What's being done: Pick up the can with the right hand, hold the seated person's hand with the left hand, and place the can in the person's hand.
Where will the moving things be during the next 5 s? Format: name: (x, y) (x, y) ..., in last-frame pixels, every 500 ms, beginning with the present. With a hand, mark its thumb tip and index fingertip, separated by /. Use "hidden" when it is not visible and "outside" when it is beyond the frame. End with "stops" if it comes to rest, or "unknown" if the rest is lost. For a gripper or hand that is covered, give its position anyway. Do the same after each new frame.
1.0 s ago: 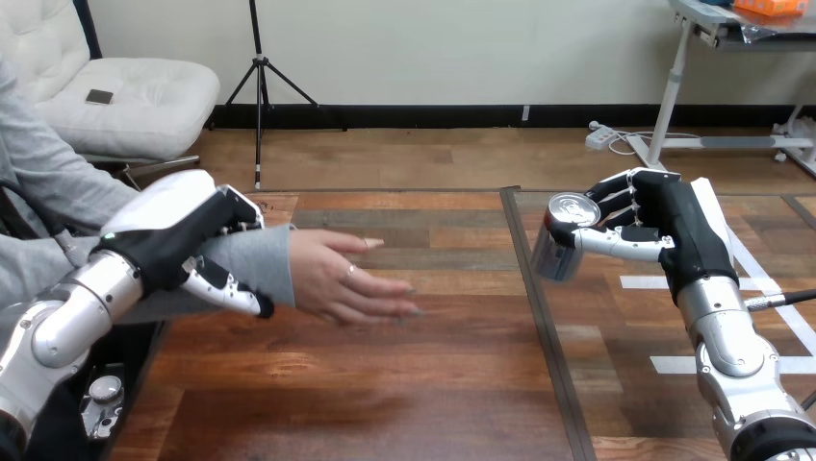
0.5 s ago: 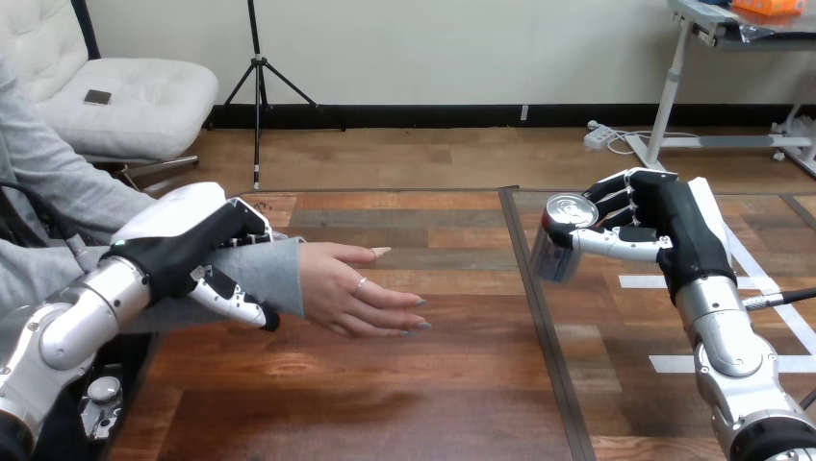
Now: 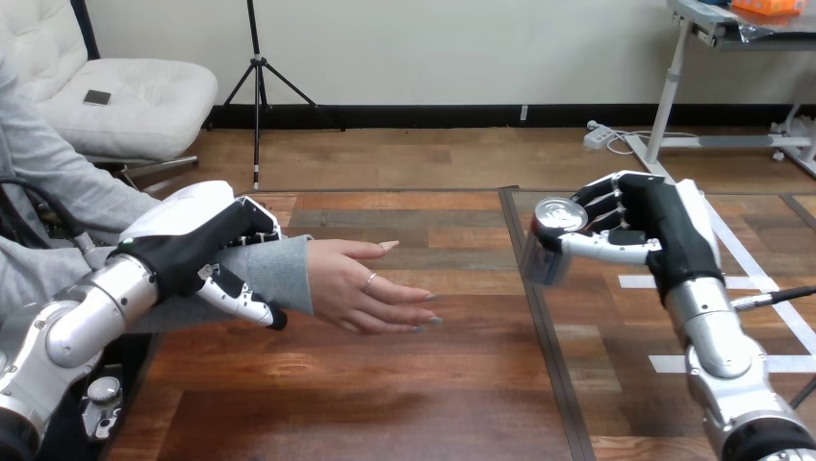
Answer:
silver and red can: (552, 242) (533, 248) (514, 255) (494, 261) (476, 266) (456, 270) (435, 275) (417, 278) (407, 280) stops
left robot hand: (281, 322)/(279, 241) (283, 323)/(282, 242) (284, 326)/(283, 245) (285, 324)/(284, 245) (290, 320)/(288, 241) (296, 318)/(293, 241) (302, 318)/(300, 243) stops
right robot hand: (538, 236)/(571, 199) (520, 243)/(552, 206) (502, 250)/(532, 211) (481, 256)/(512, 216) (465, 262)/(493, 221) (446, 268)/(472, 226) (424, 273)/(450, 231) (403, 276)/(432, 234) (393, 278)/(422, 236) stops
human hand on the right: (396, 243)/(435, 297) (399, 245)/(437, 299) (397, 246)/(436, 303) (396, 246)/(436, 301) (399, 241)/(440, 297) (401, 242)/(445, 299) (402, 249)/(449, 304) (402, 255)/(450, 306) (396, 259)/(442, 308) (394, 260)/(434, 305) (393, 260)/(433, 305)

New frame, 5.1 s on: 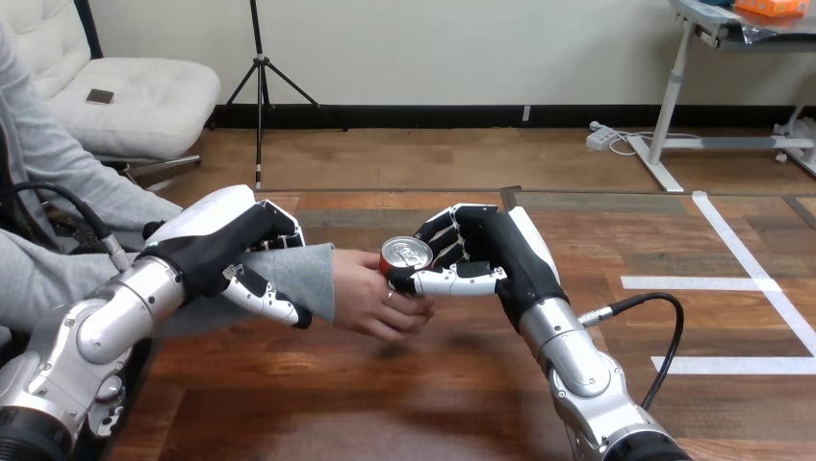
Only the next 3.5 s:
silver and red can: (404, 280) (403, 277) (402, 275) (398, 275) (391, 278) (370, 303) (311, 313) (263, 304)
left robot hand: (306, 320)/(303, 246) (309, 320)/(312, 242) (312, 321)/(320, 238) (319, 304)/(321, 220) (327, 276)/(316, 192) (318, 265)/(296, 181) (287, 281)/(277, 229) (247, 293)/(263, 257)
right robot hand: (390, 278)/(417, 236) (388, 251)/(409, 212) (386, 223)/(401, 189) (402, 184)/(401, 152) (430, 136)/(407, 107) (476, 144)/(435, 111) (527, 213)/(486, 177) (560, 257)/(511, 230)
human hand on the right: (393, 260)/(432, 304) (391, 258)/(433, 299) (390, 256)/(434, 294) (385, 257)/(431, 294) (379, 260)/(425, 297) (357, 280)/(402, 315) (293, 299)/(347, 323) (249, 302)/(296, 315)

